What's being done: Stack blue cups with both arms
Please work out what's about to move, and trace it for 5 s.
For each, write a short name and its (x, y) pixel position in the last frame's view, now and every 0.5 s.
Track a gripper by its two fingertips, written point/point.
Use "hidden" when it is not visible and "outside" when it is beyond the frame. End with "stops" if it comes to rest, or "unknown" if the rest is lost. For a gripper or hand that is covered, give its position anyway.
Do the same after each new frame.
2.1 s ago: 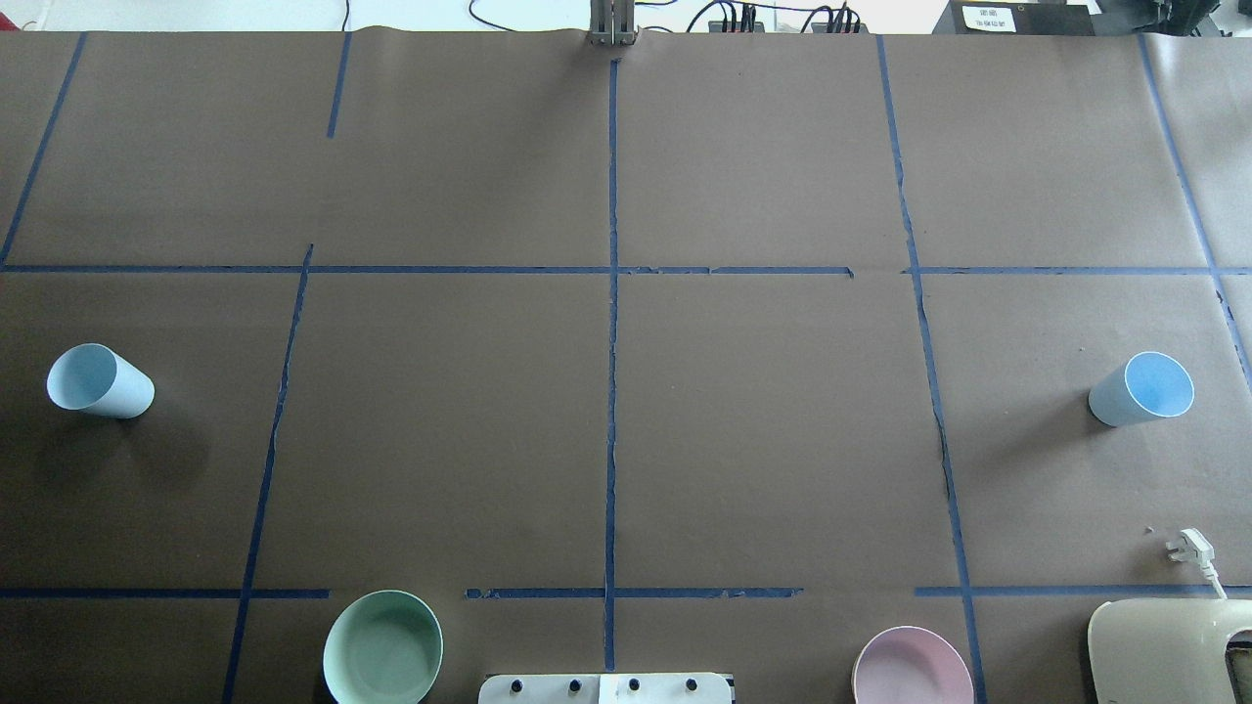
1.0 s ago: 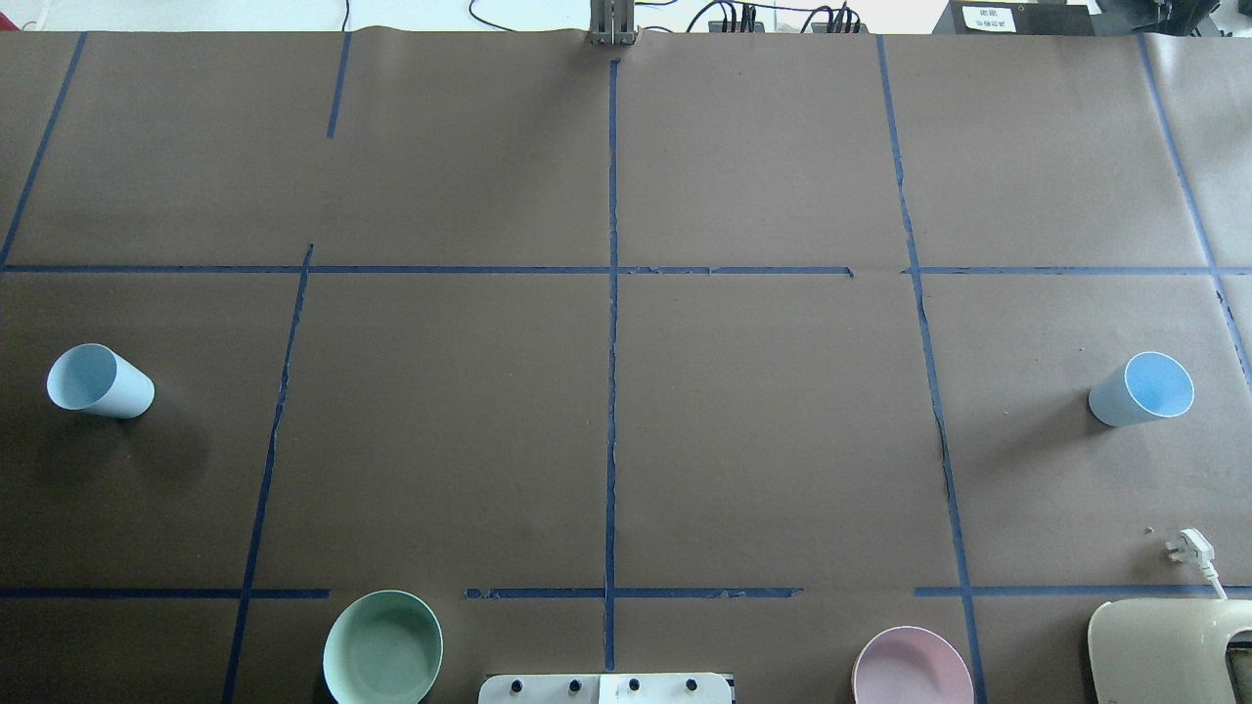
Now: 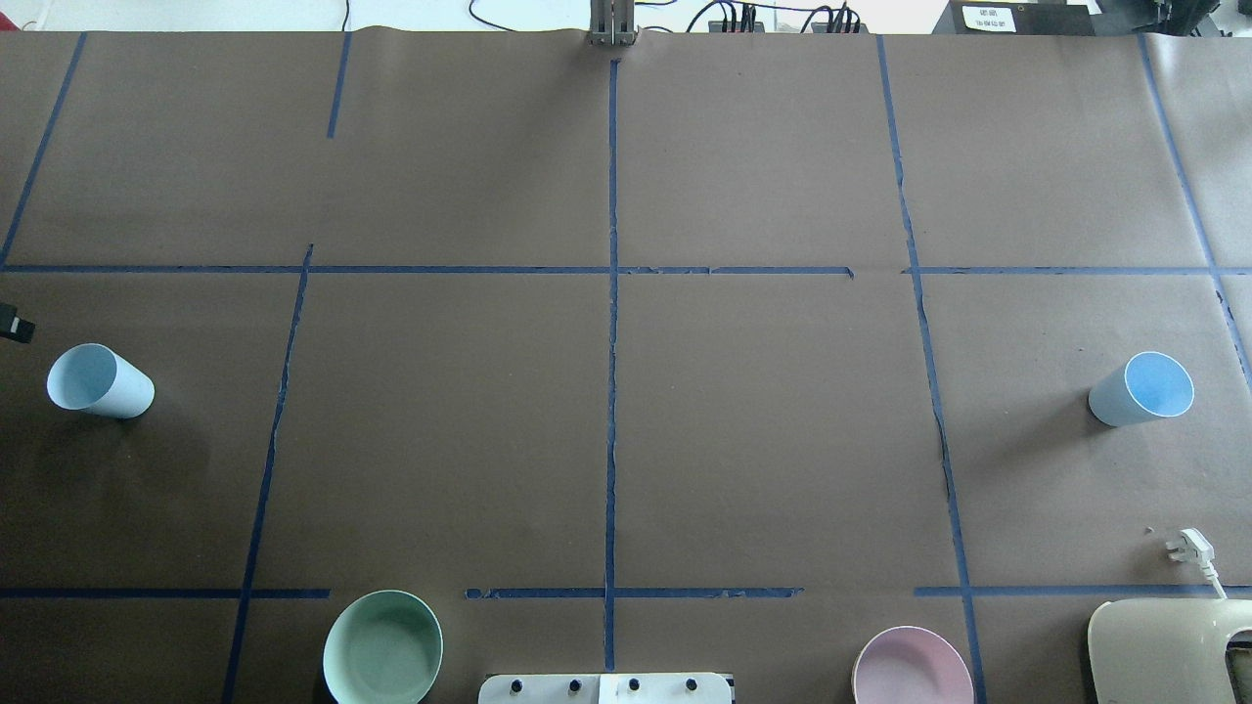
pale blue cup: (100, 381) (100, 381) (102, 385) (133, 368) (190, 332) (442, 336) (571, 356) (620, 377) stops
robot's left gripper: outside/(36, 339) (31, 379)/(100, 380) (57, 393)/(94, 394) (93, 389)/(95, 389) (214, 319)/(217, 319) (438, 340)/(440, 340) (573, 373)/(575, 372) (592, 392)/(596, 392) (550, 380)/(615, 371) (383, 317)/(462, 323) (37, 240)/(112, 266)

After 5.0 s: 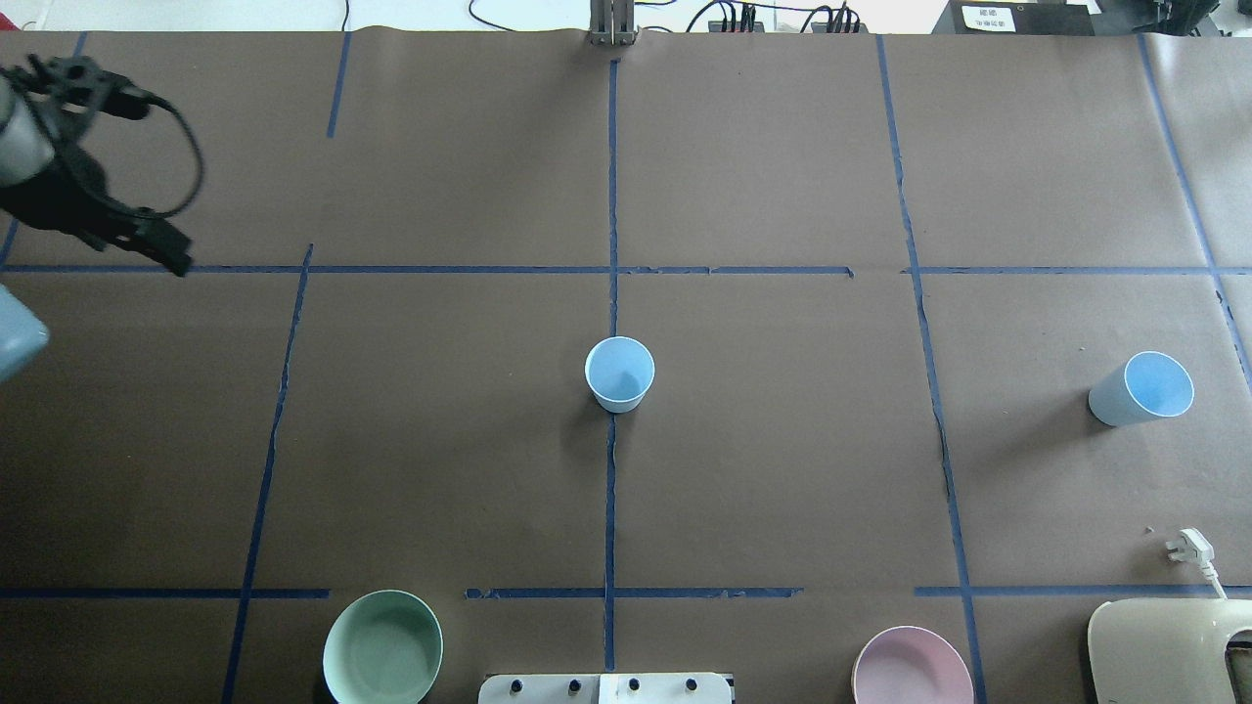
blue cup: (1140, 389) (1140, 389) (1140, 389) (1140, 389) (1140, 389) (1139, 388) (1111, 364) (878, 299) (690, 326) (626, 352) (618, 367)
robot's left gripper: (65, 242)/(140, 268) outside outside stops
robot's right gripper: outside outside (1247, 330)/outside (1177, 366)/(1248, 361) (1152, 396)/(1217, 388) (1147, 386)/(1168, 384) (1102, 344)/(1104, 343) (902, 297)/(904, 298) (701, 333)/(704, 334) (654, 365)/(657, 366) (648, 365)/(652, 366)

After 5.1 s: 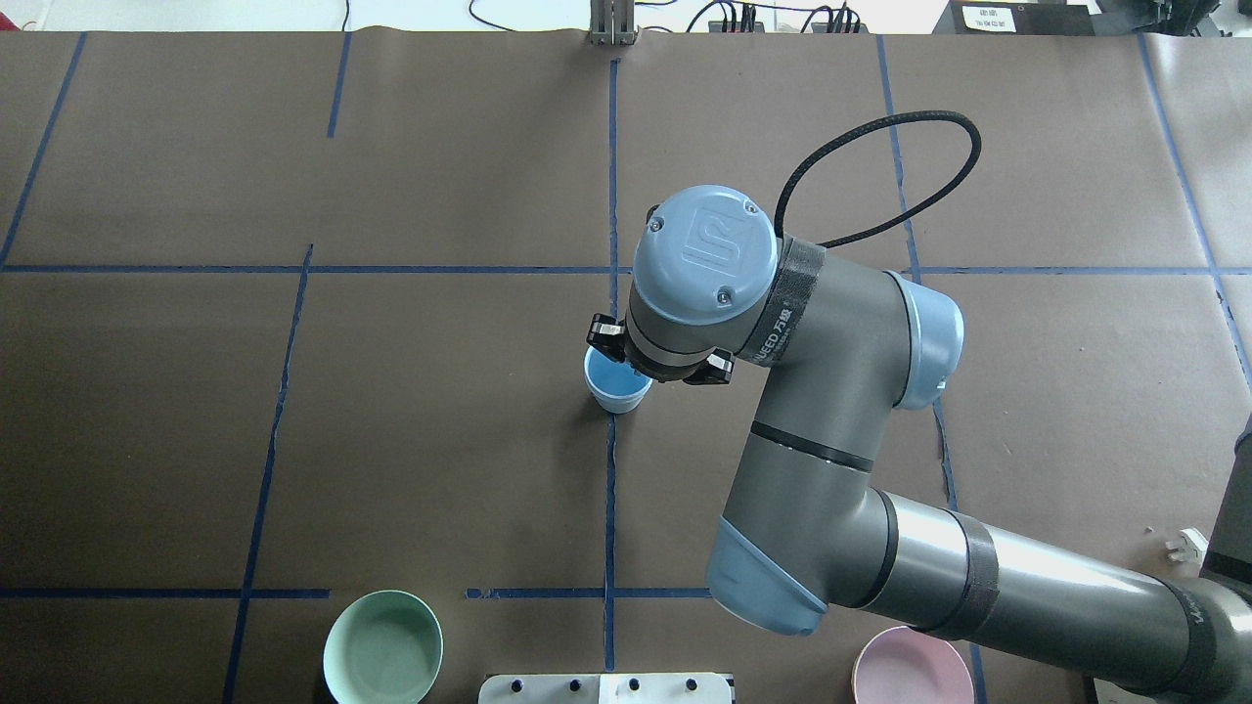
robot's right gripper: (644, 365)/(656, 369) (623, 344)/(699, 363) (801, 261)/(882, 264) (1132, 247)/(1207, 227) outside outside outside outside outside stops

